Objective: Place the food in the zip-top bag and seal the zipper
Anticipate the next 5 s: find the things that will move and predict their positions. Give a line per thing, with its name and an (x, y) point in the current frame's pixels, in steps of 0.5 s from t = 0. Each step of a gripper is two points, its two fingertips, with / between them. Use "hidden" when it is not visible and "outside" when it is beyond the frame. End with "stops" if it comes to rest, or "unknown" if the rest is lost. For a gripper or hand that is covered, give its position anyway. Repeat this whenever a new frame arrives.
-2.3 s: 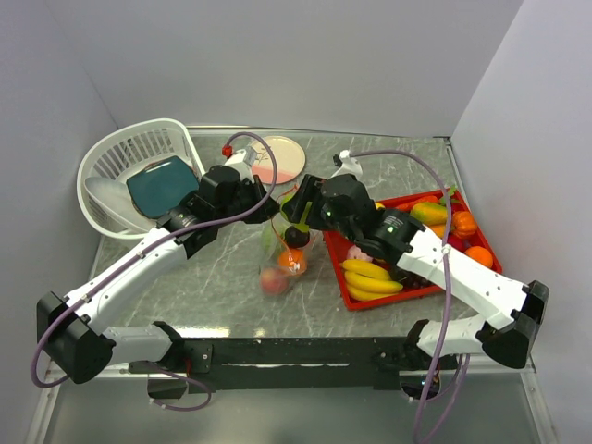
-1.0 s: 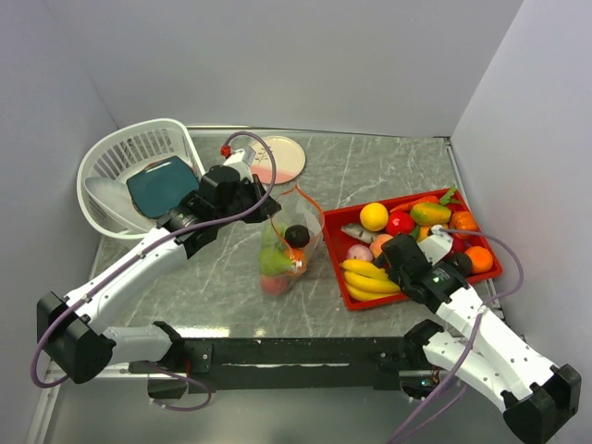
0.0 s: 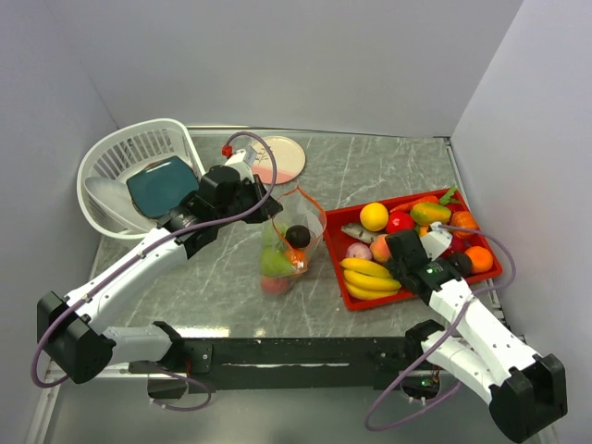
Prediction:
dark round fruit: (396, 268) (393, 254) (348, 220) (308, 228) (296, 250) stops
long green pepper: (416, 231) hidden hidden hidden hidden hidden hidden hidden (386, 214) (337, 221) (312, 214)
robot's right gripper: (394, 262)/(405, 271) (389, 251)/(402, 259) (341, 208)/(355, 212) (299, 212)/(320, 215) (352, 204)/(378, 216) (401, 232)/(420, 249) (405, 246)/(408, 248) (403, 233)/(410, 239) (374, 228)/(382, 230) (336, 234)/(343, 235) (319, 229)/(327, 229)

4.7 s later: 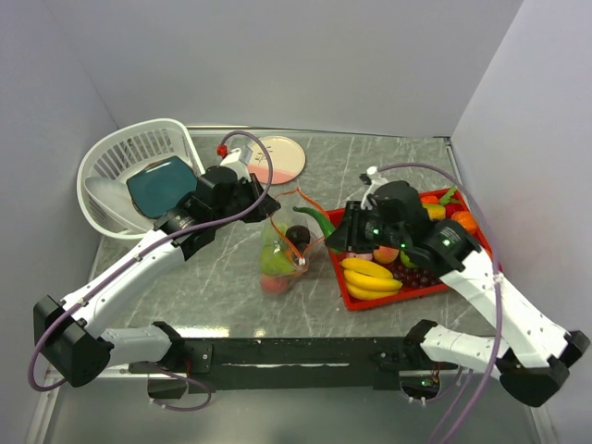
long green pepper: (320, 223) (307, 209) (302, 206) (302, 232) (299, 242) (296, 241) stops
orange-pink peach: (384, 249) (384, 249) (384, 249) (384, 249) (384, 249) (383, 248) (382, 246) (364, 222) (306, 206) (280, 218) (277, 228)
robot's right gripper: (328, 241)/(336, 241) (315, 227)/(323, 226) (306, 222)/(317, 222) (297, 226)/(313, 225) (356, 206)/(378, 213) (373, 235)/(399, 250) (373, 243)/(393, 255) (369, 224)/(390, 235) (288, 200)/(312, 202) (283, 206)/(317, 208) (295, 240)/(311, 238)

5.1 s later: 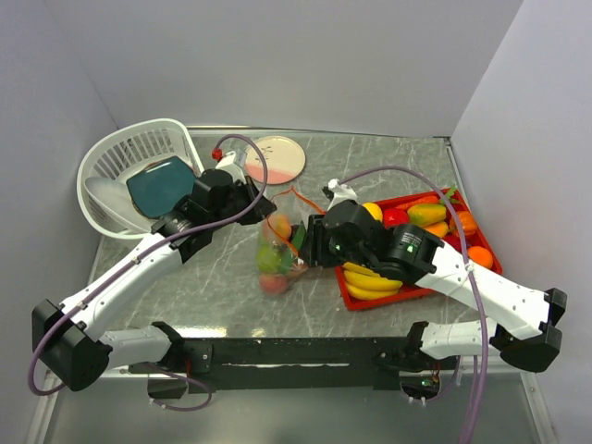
robot's left gripper: (275, 206)/(275, 206) (280, 208)/(280, 208) (282, 209)/(282, 209) (282, 209)/(282, 209) (276, 210)/(292, 209) (284, 242)/(297, 249) (291, 253)/(306, 261) (289, 252)/(306, 260) (293, 251)/(304, 255) (301, 255)/(301, 255) (297, 260)/(297, 260)
robot's right gripper: (299, 253)/(313, 252) (295, 263)/(307, 262) (303, 259)/(314, 258) (304, 260)/(314, 259) (310, 257)/(311, 257) (311, 248)/(313, 248) (308, 252)/(309, 252) (301, 250)/(302, 250) (299, 250)/(301, 251) (298, 250)/(299, 251) (298, 243)/(299, 244)

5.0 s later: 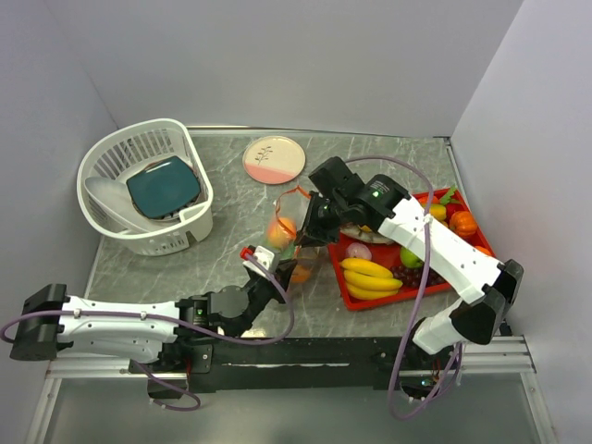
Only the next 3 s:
clear zip-top bag with orange zipper: (294, 241) (296, 243) (295, 245) (291, 241) (285, 232) (300, 234) (302, 235)
green pear: hidden (277, 253) (276, 255) (272, 255) (268, 241) (290, 241) (295, 245)
long green pepper: (292, 247) (292, 248) (288, 249) (285, 246) (286, 239) (312, 241) (312, 241)
orange-pink peach: (281, 232) (292, 229) (289, 229) (283, 227) (281, 216) (301, 216) (301, 216)
small orange fruit: (300, 270) (304, 270) (306, 269) (302, 266) (292, 252) (298, 255) (299, 255)
reddish round fruit: hidden hidden (285, 285) (281, 284) (273, 269) hidden (278, 265)
robot's left gripper: (297, 260)/(297, 260) (297, 267)/(297, 267) (288, 268)/(288, 268) (278, 267)/(278, 267) (269, 256)/(302, 272) (257, 223)/(288, 225) (261, 226)/(291, 227)
robot's right gripper: (298, 242)/(300, 243) (316, 215)/(317, 216) (312, 196)/(314, 196) (308, 178)/(309, 178) (284, 173)/(304, 177) (318, 178)/(349, 185) (349, 207)/(378, 214)

